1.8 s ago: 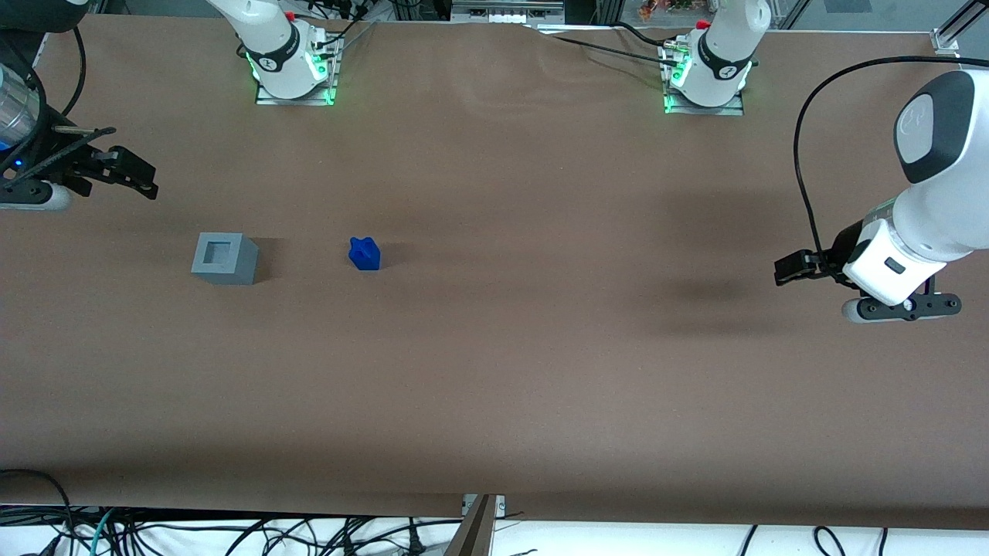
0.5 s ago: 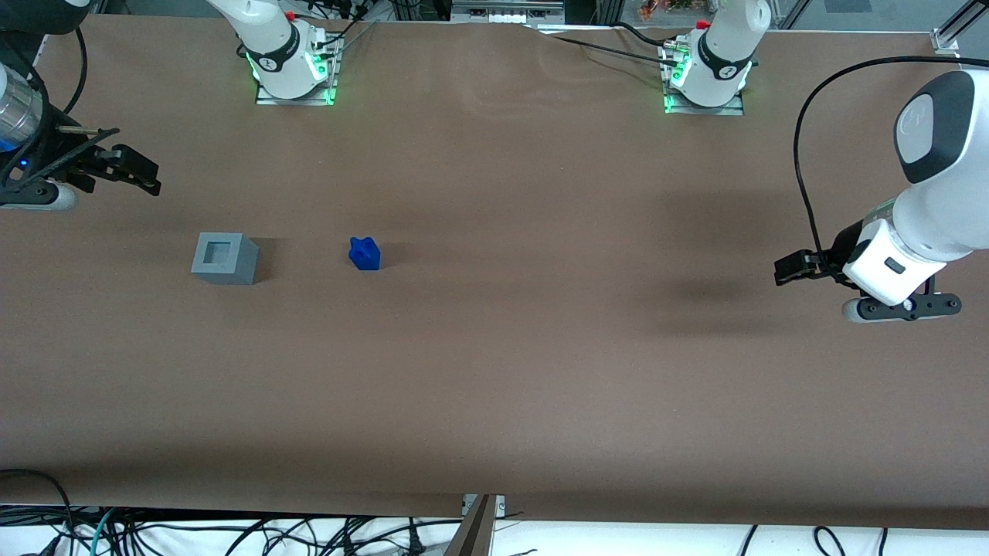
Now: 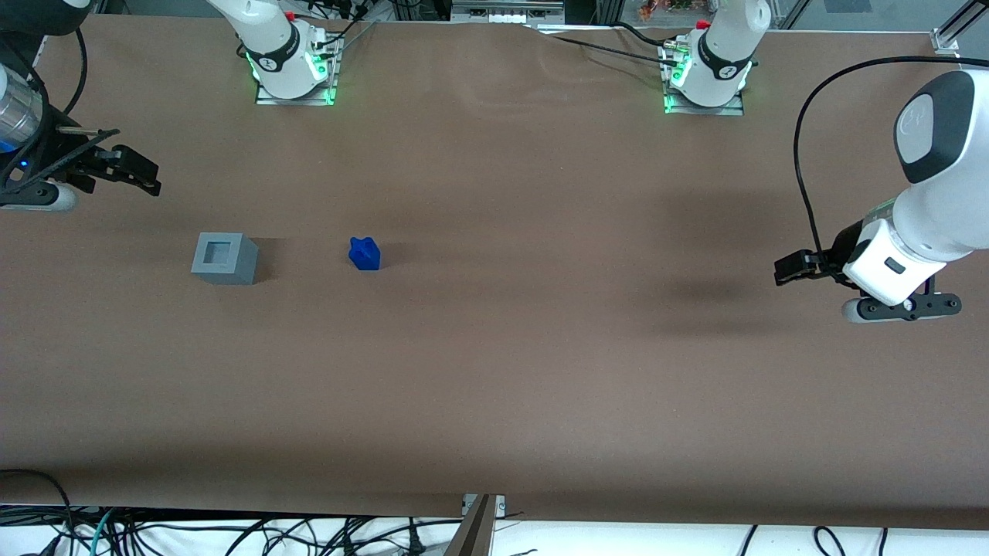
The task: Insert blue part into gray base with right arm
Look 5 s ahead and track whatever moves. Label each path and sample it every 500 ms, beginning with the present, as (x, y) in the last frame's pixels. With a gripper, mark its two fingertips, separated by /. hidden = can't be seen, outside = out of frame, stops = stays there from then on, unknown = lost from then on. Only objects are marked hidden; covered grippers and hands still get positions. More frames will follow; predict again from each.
gripper: (96, 188)/(155, 191) (96, 188)/(156, 191) (111, 189)/(170, 189) (174, 203)/(230, 196) (260, 255)/(310, 254) (301, 261)/(345, 266) (328, 250)/(370, 256) (335, 249)/(375, 253) (340, 249)/(380, 252) (345, 251)/(376, 252) (351, 253)/(372, 253)

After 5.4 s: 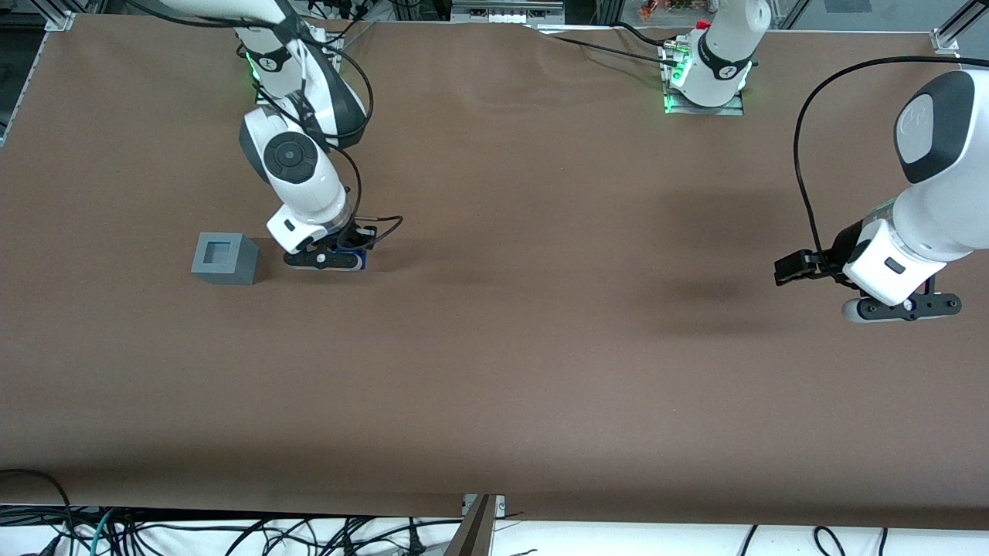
blue part: (354, 252) (280, 255) (212, 256) (200, 249) stops
gripper: (335, 249)/(358, 250) (269, 253)/(296, 253) (192, 255)/(219, 254) (180, 245)/(204, 244) (187, 245)/(211, 244) stops

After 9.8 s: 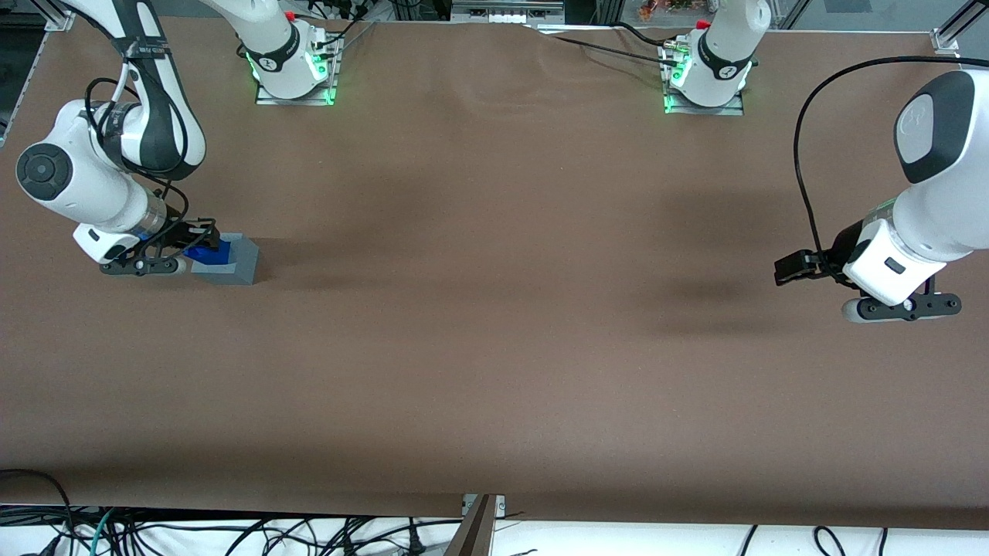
gripper: (192, 248)/(215, 247) (192, 246)/(215, 246) (192, 246)/(215, 246) (192, 246)/(215, 246) (192, 246)/(215, 246) (192, 245)/(215, 245) (192, 245)/(215, 246) (194, 247)/(217, 247) (181, 245)/(224, 246) (159, 228)/(206, 229) (109, 189)/(165, 192)

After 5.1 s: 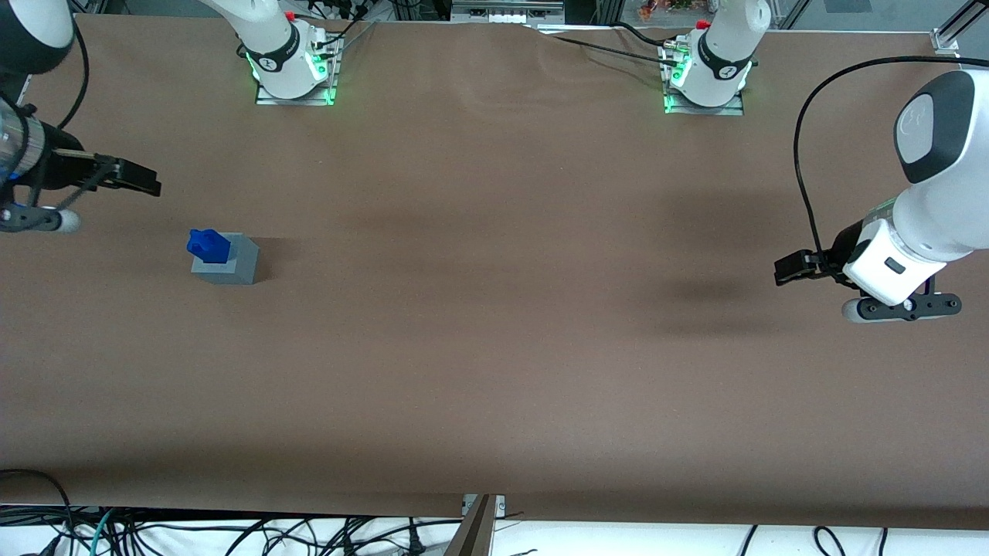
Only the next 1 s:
gripper: (96, 185)/(153, 190) (78, 175)/(137, 180) (81, 184)/(137, 189)

